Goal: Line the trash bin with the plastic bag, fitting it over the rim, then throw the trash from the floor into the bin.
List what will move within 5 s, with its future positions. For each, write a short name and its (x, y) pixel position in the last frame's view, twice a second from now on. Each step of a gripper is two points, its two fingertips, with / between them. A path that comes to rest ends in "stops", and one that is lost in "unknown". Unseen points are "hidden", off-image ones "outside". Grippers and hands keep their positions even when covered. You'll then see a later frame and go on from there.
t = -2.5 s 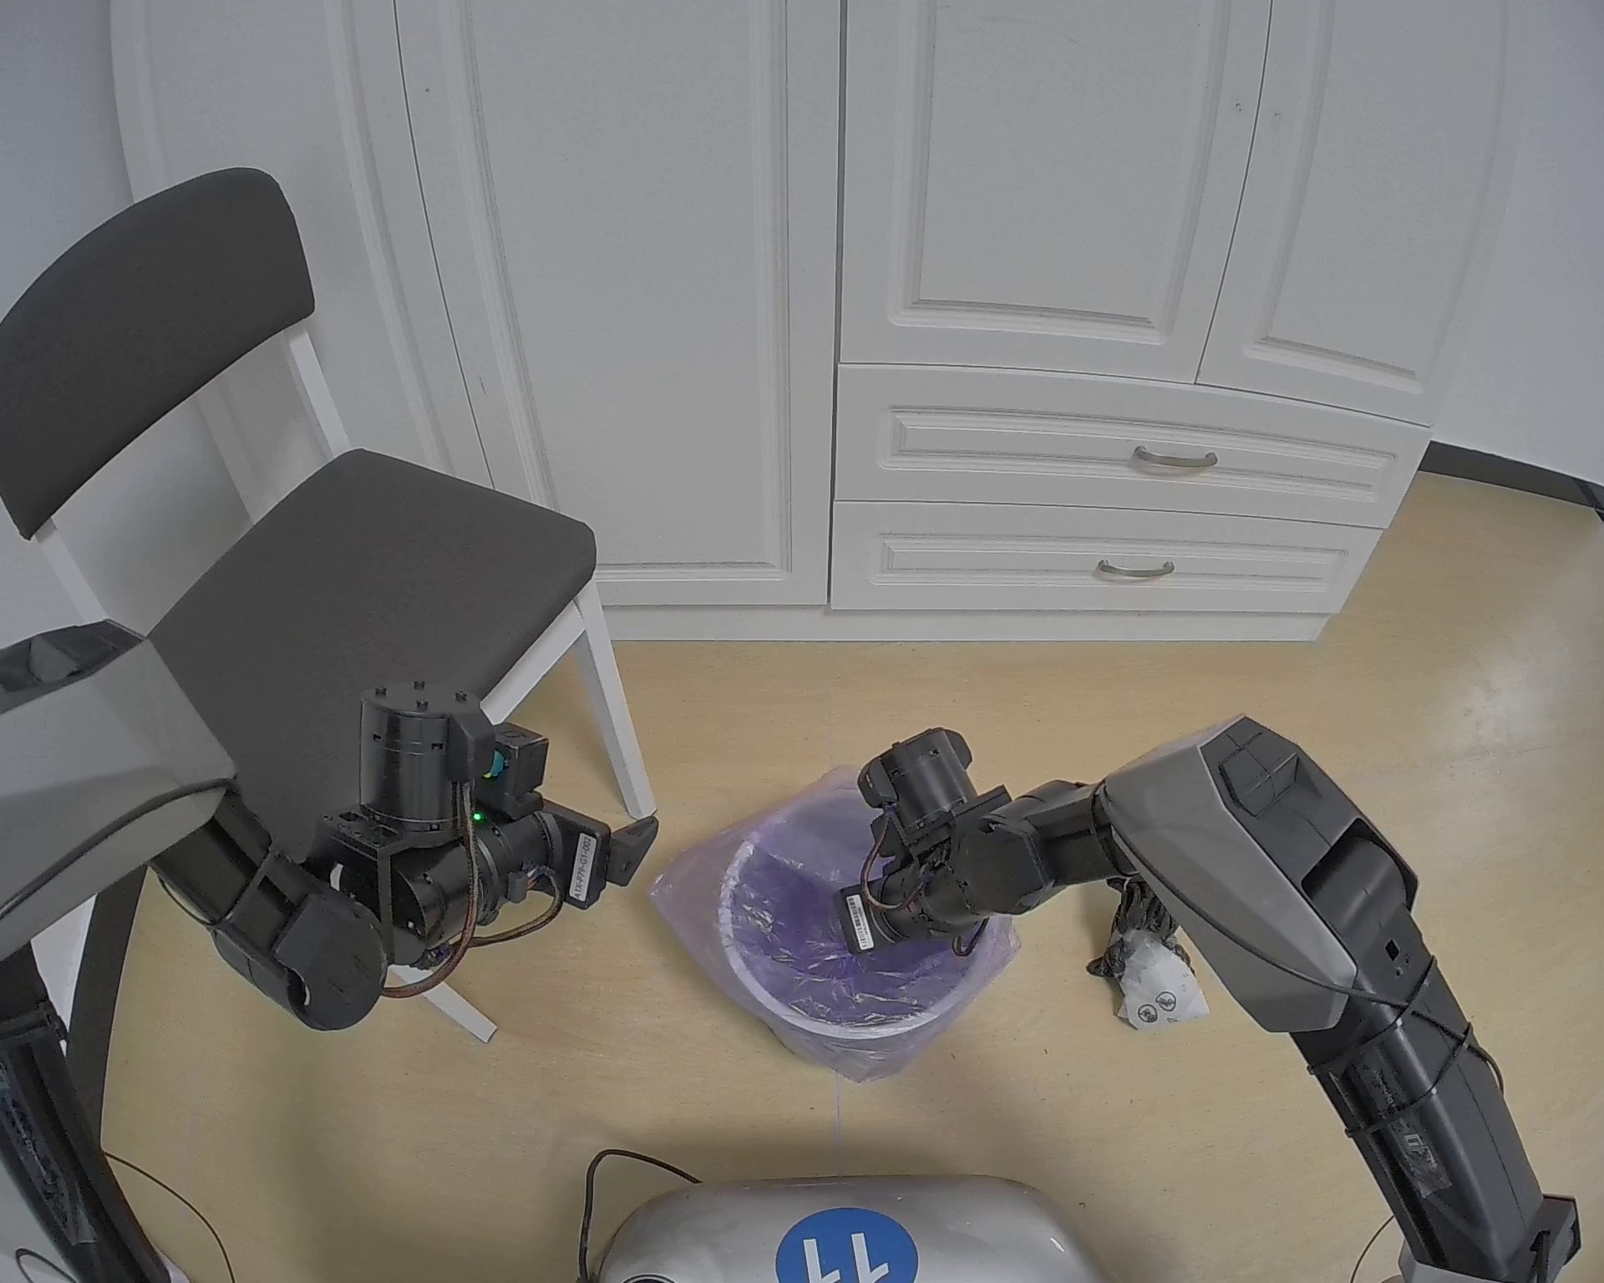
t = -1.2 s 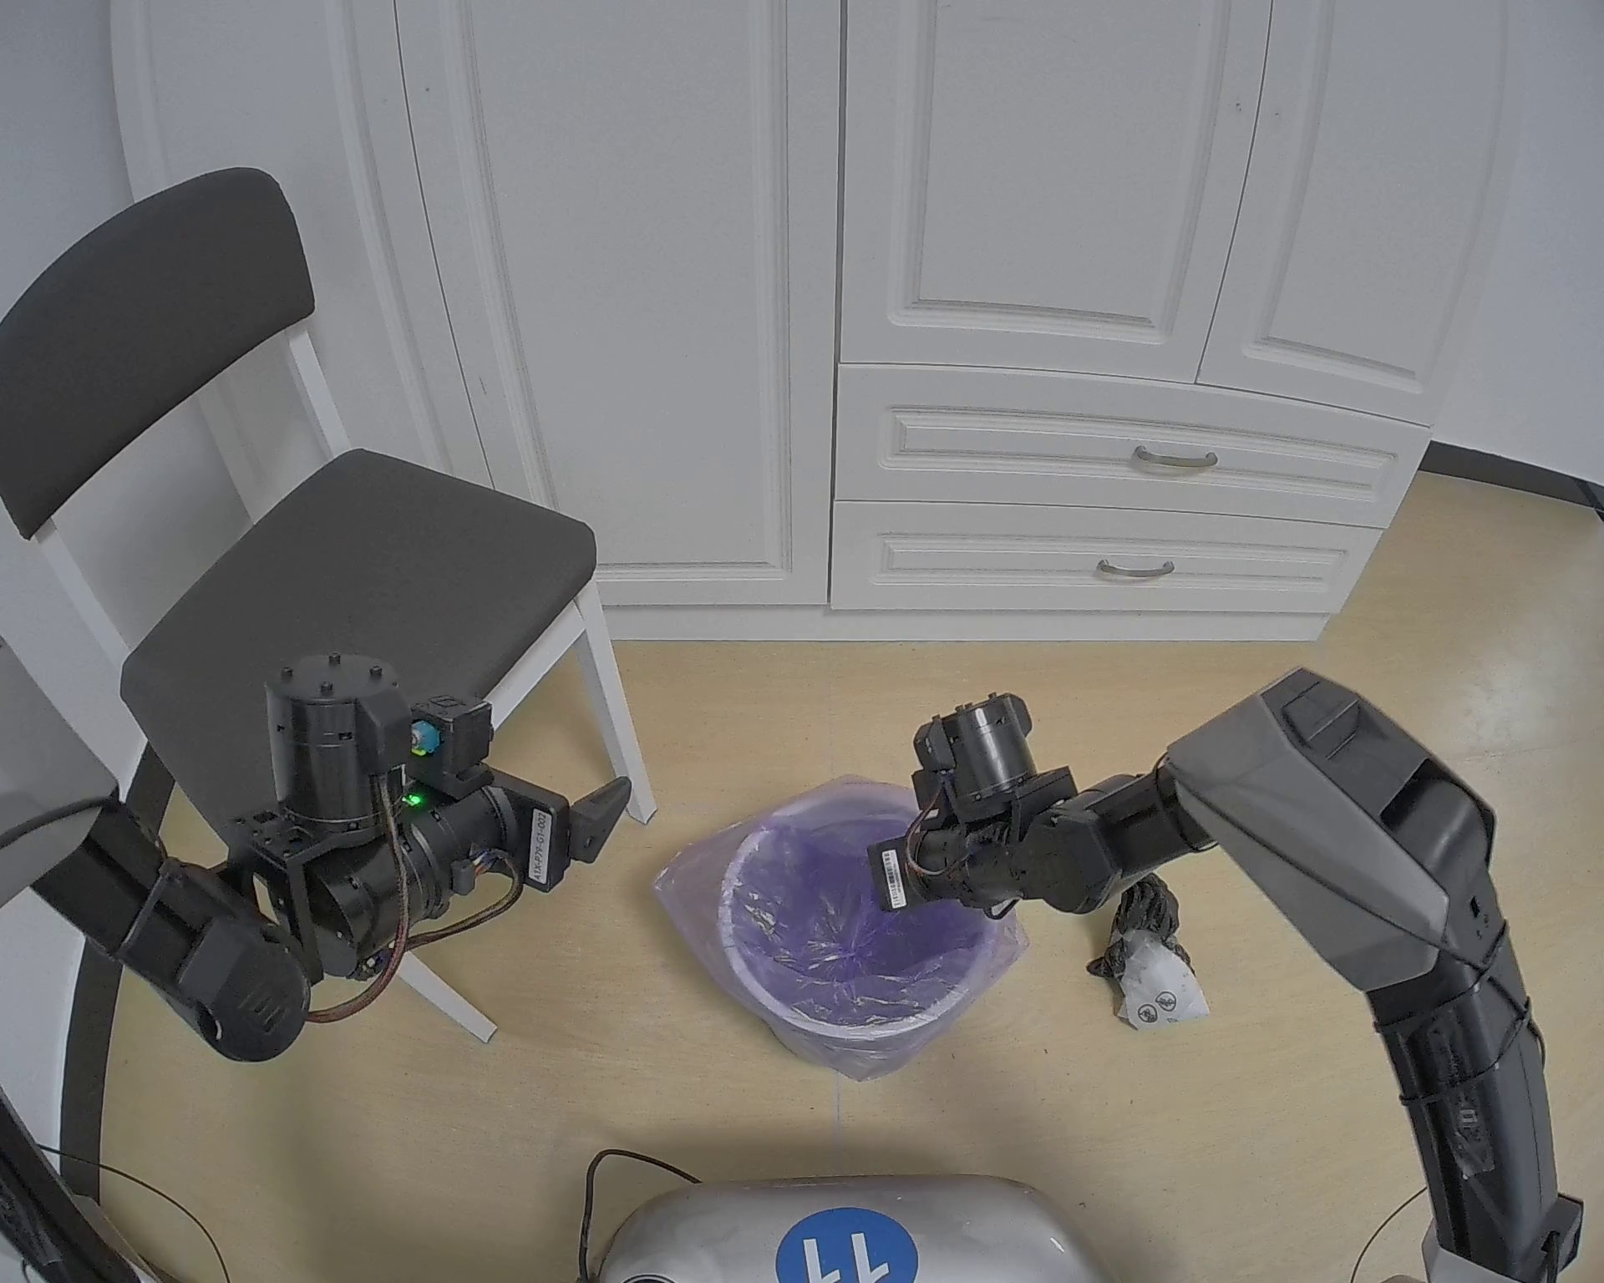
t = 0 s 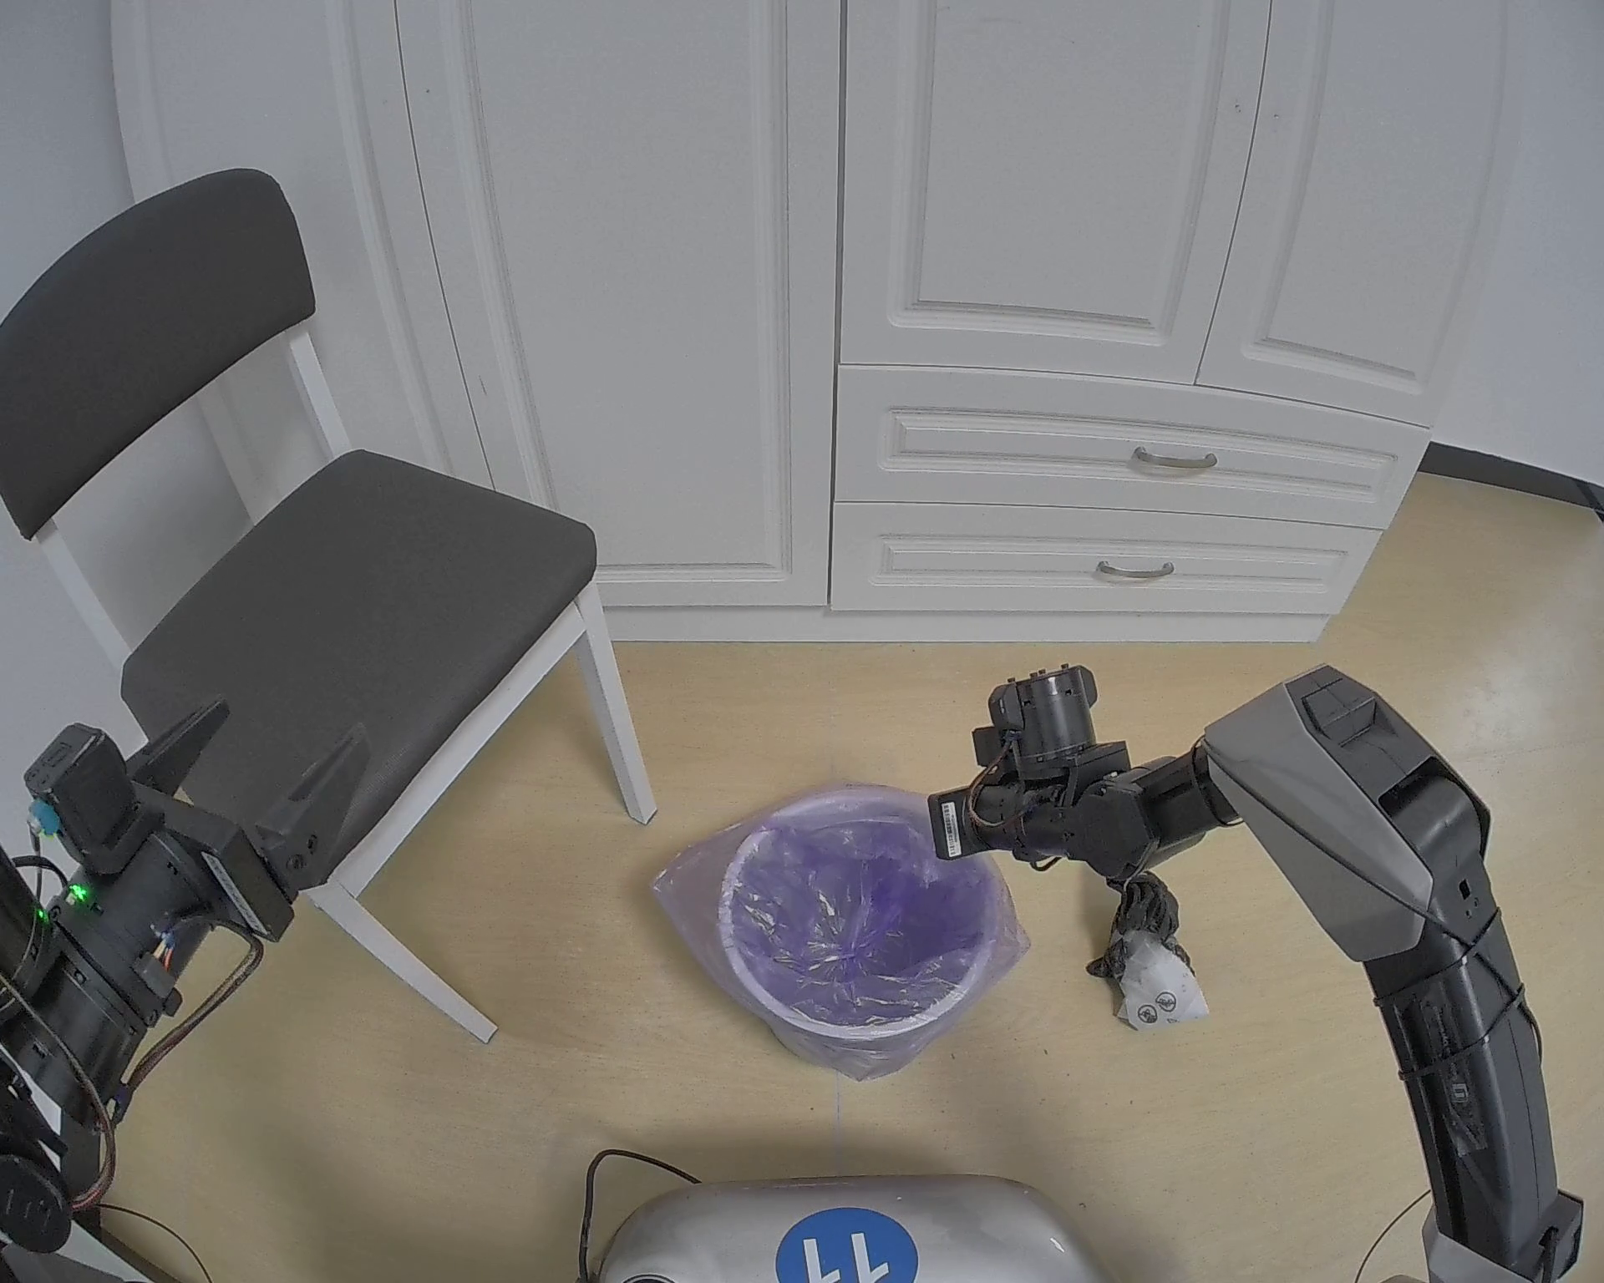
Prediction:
crumpled black and white trash: (1148, 950) (1148, 950) (1148, 950) (1148, 950) (1147, 949) (1143, 948) (1159, 875) (1175, 759) (1042, 634) (875, 805) (827, 847)
robot's left gripper: (223, 709)/(356, 736) (215, 708)/(346, 734) (218, 707)/(351, 732) (238, 729)/(373, 761) (249, 746)/(385, 780) (251, 736)/(388, 770) (234, 721)/(375, 767) (219, 683)/(360, 724) (187, 687)/(329, 704) (179, 700)/(319, 708) (175, 699)/(314, 705)
robot's right gripper: (944, 811)/(949, 810) (972, 812)/(976, 811) (1080, 770)/(1084, 768) (1098, 871)/(1169, 843) (1106, 925)/(1175, 898) (1142, 912)/(1145, 911) (1169, 852)/(1173, 851) (1206, 729)/(1210, 728) (1086, 586)/(1091, 584) (879, 806)/(884, 802) (849, 827)/(854, 824)

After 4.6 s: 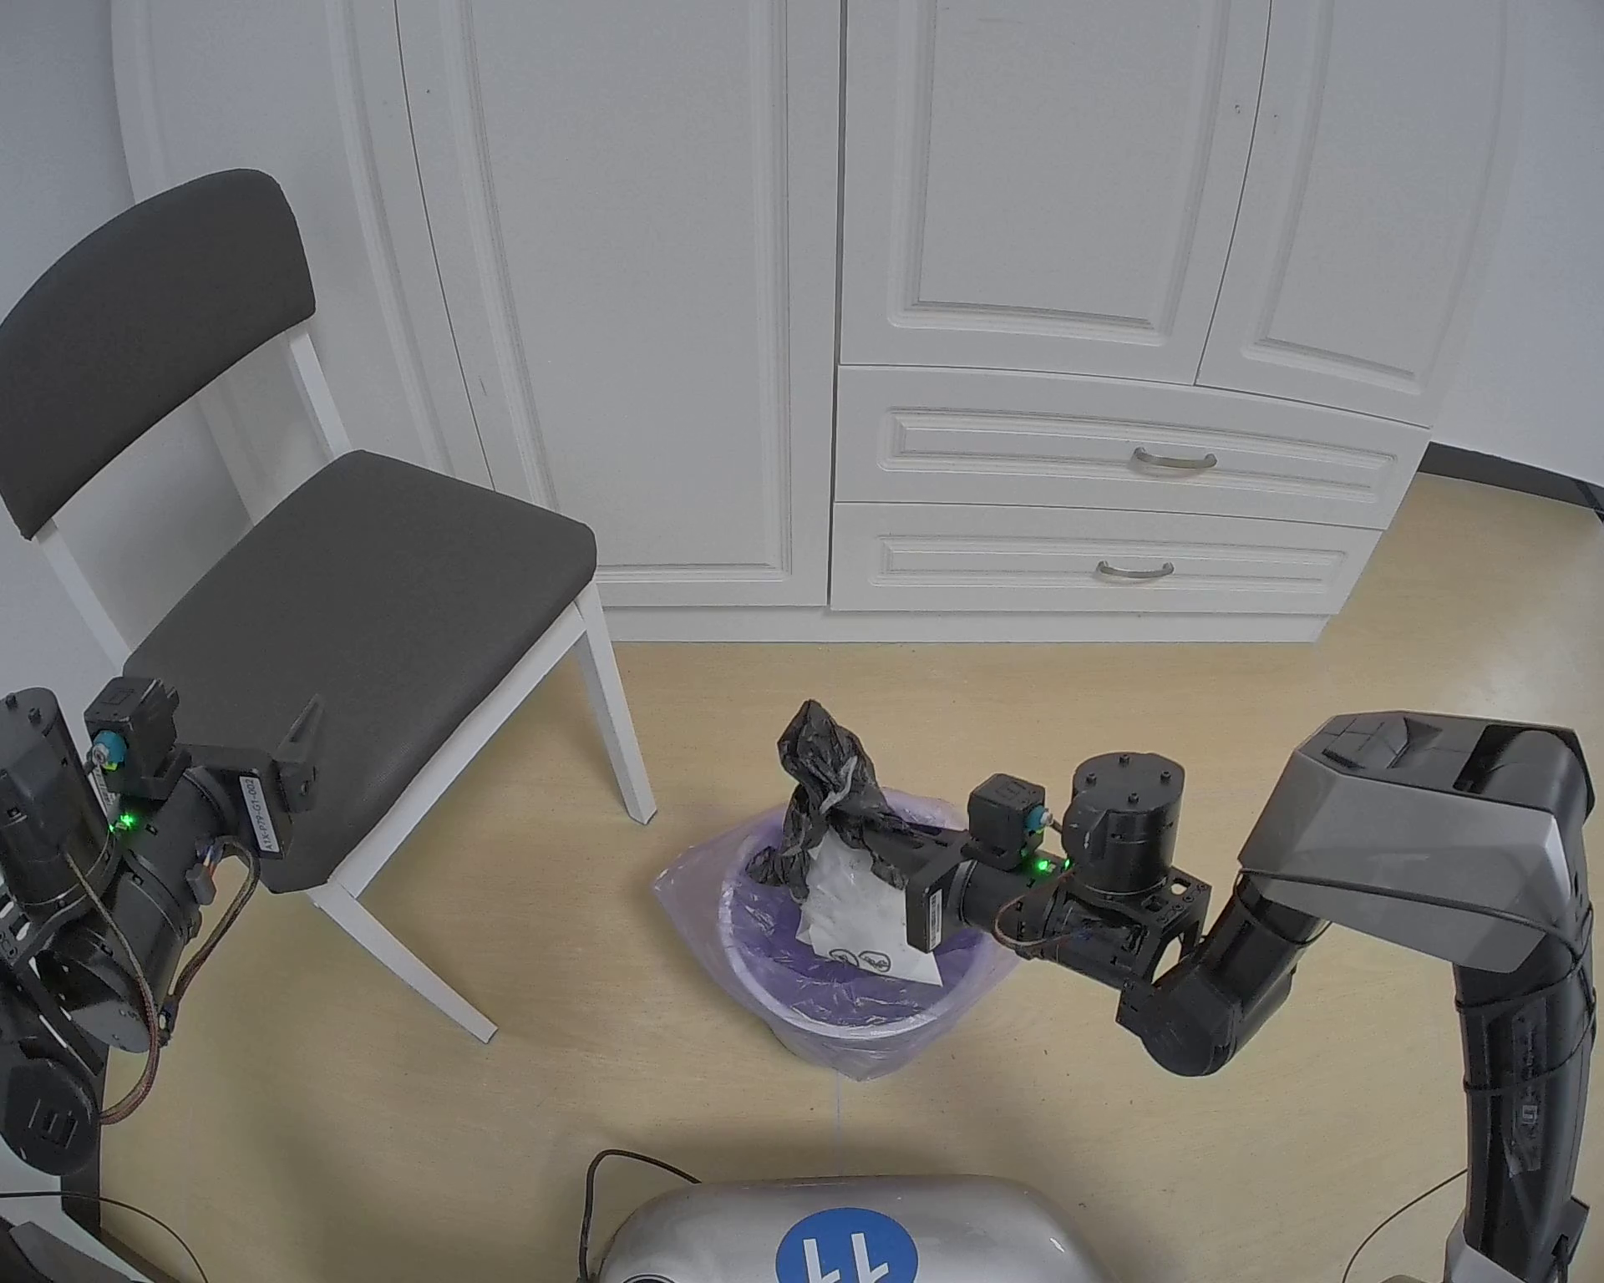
crumpled black and white trash: (842, 854) (830, 856) (843, 893) (846, 906) (855, 901) (863, 896) (865, 896) (848, 915) stops
robot's left gripper: (176, 699)/(315, 706) (175, 699)/(314, 706) (177, 703)/(316, 711) (180, 704)/(319, 712) (180, 709)/(319, 719) (186, 712)/(324, 724) (189, 717)/(327, 732) (190, 725)/(329, 742) stops
robot's right gripper: (869, 832)/(874, 828) (848, 826)/(852, 823) (874, 902)/(878, 899) (892, 883)/(895, 880) (902, 852)/(905, 849) (890, 897)/(893, 895) (903, 885)/(906, 883) (880, 915)/(943, 866) (948, 830)/(1014, 793) (1044, 798)/(1125, 763) (1031, 867)/(1106, 821)

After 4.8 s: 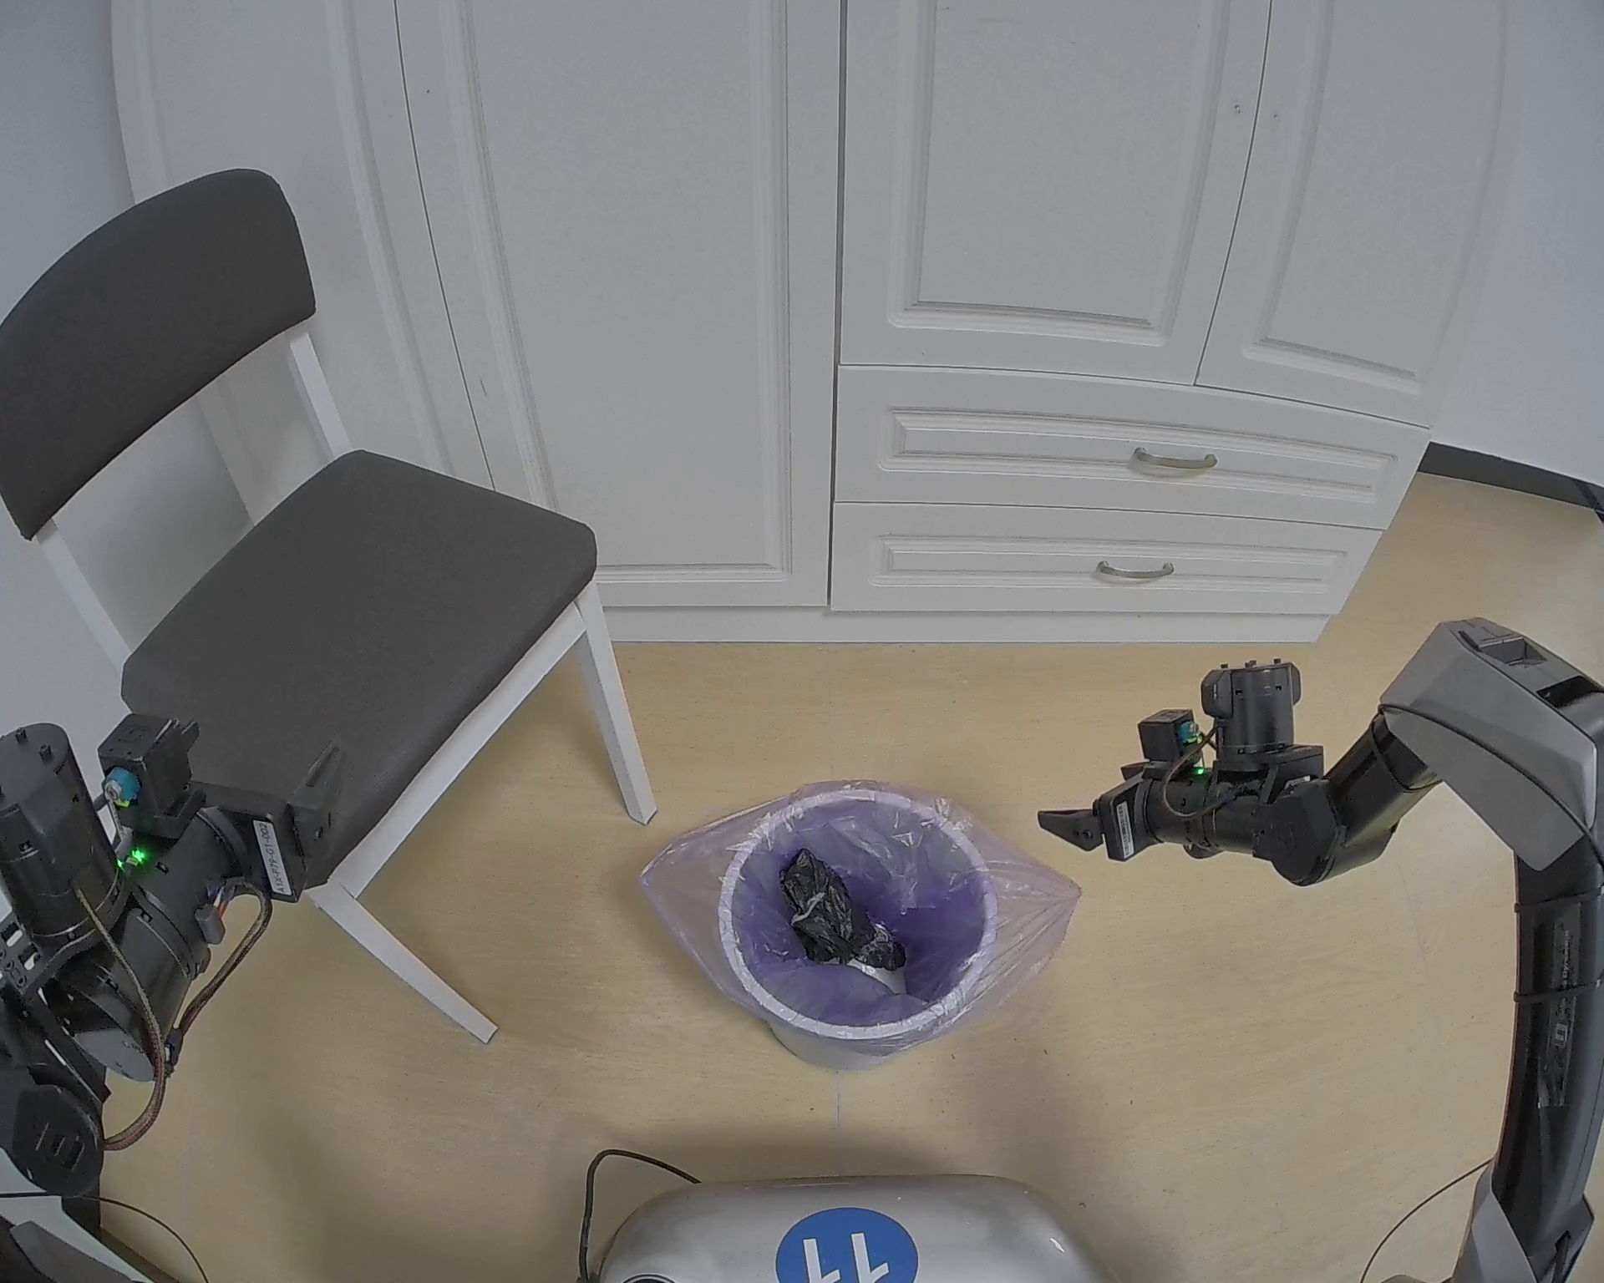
robot's left gripper: (196, 731)/(335, 750) (198, 732)/(337, 751) (201, 735)/(339, 754) (216, 747)/(355, 769) (237, 766)/(378, 795) (234, 770)/(377, 802) (120, 908)/(253, 989) (121, 942)/(255, 1026) (243, 874)/(385, 947) (421, 856)/(558, 926) (574, 801)/(677, 848)
robot's right gripper: (1044, 820)/(1123, 777) (1025, 907)/(1097, 867) (996, 889)/(1066, 854) (986, 911)/(1058, 888) (1002, 883)/(1075, 866) (1031, 858)/(1103, 850) stops

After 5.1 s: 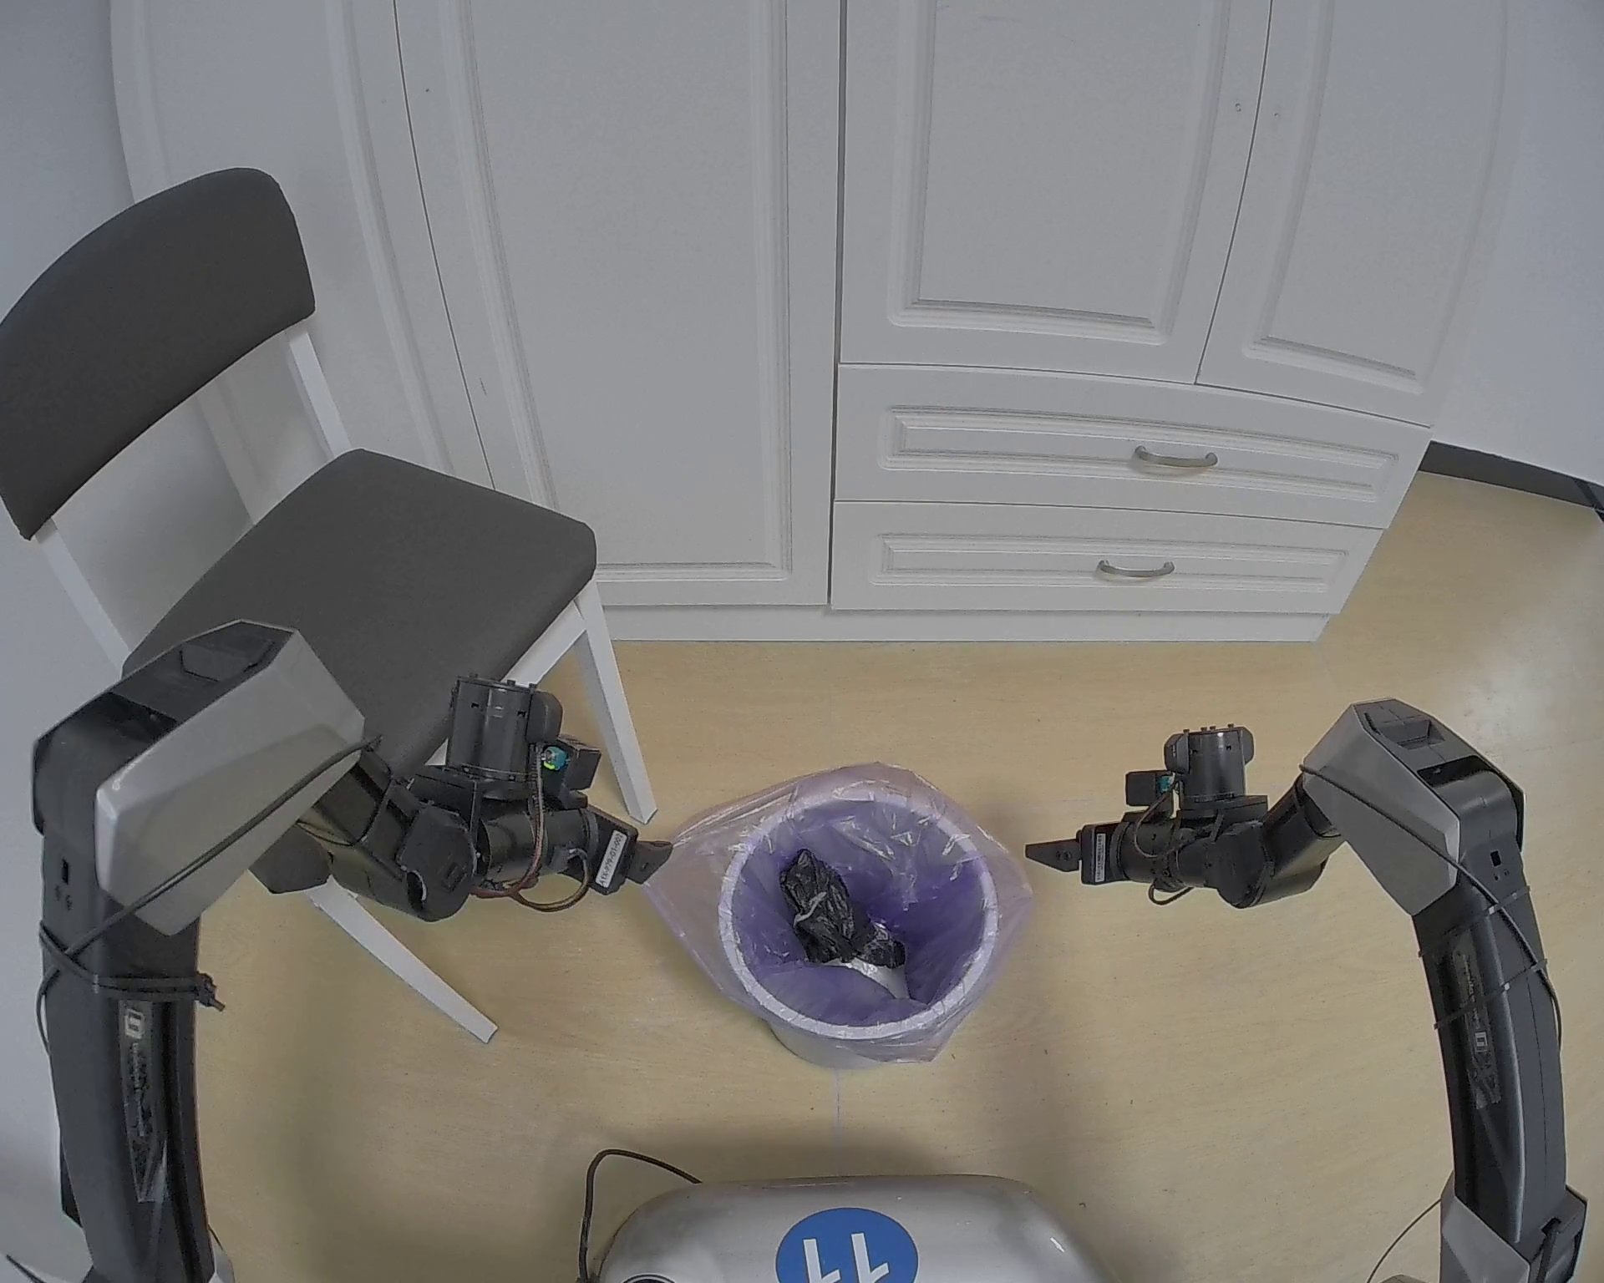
robot's left gripper: (570, 796)/(665, 845) (601, 813)/(680, 860) (637, 855)/(709, 903) (640, 853)/(713, 899) (637, 835)/(711, 880) (639, 812)/(715, 858) (584, 744)/(672, 793) (638, 686)/(738, 736) (556, 524)/(678, 545) (392, 355)/(523, 350) (149, 236)/(281, 190)
robot's right gripper: (1031, 852)/(1103, 843) (1031, 849)/(1102, 840) (1030, 848)/(1101, 839) (1030, 866)/(1098, 856) (995, 869)/(1069, 867) (991, 913)/(1067, 904) (1037, 878)/(1112, 872) (1098, 788)/(1178, 780) (1154, 627)/(1245, 618) (1285, 423)/(1378, 439) (1455, 274)/(1545, 318)

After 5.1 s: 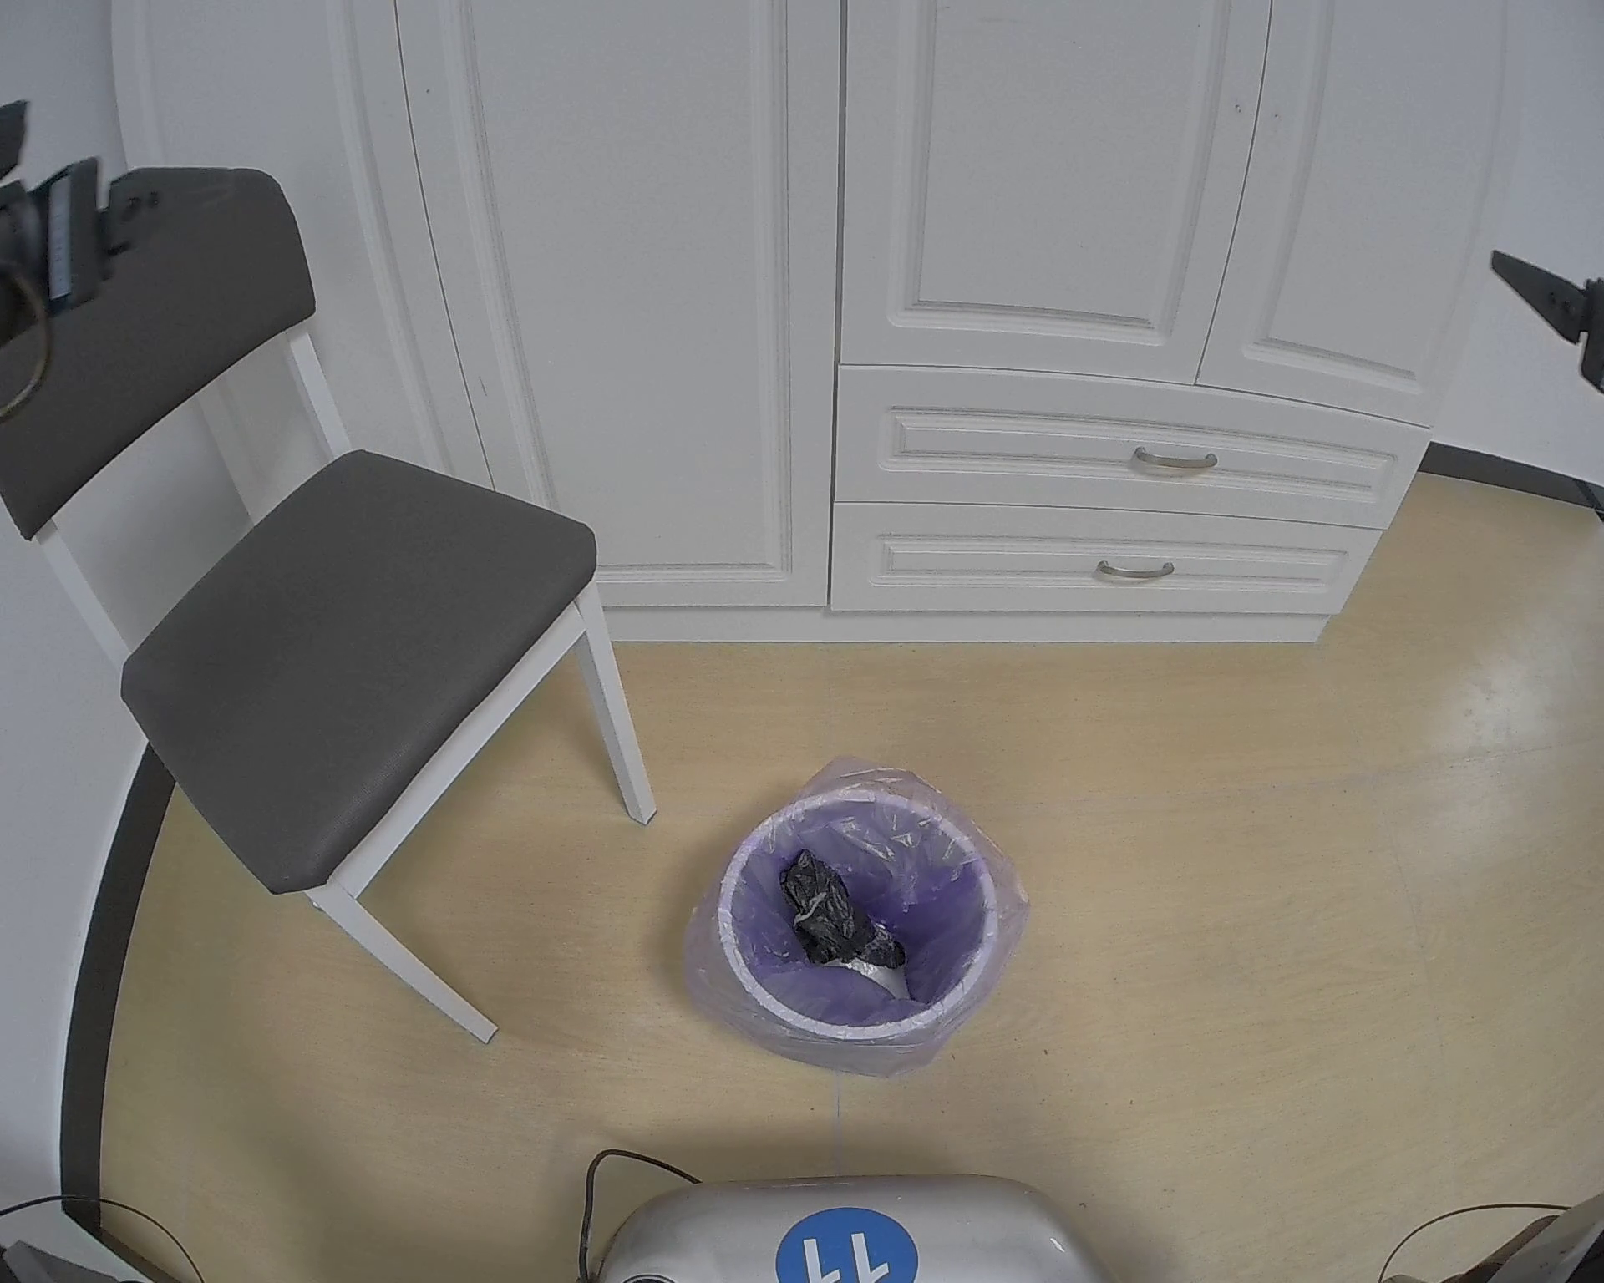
robot's left gripper: (81, 242)/(206, 185) outside outside outside outside outside outside outside/(94, 1063) (42, 1062)/(156, 1112) (65, 1079)/(178, 1131) (66, 1079)/(179, 1132)
robot's right gripper: (1503, 262)/(1588, 313) outside outside outside outside outside outside outside outside (1566, 1021)/outside (1507, 1076)/(1597, 1012)

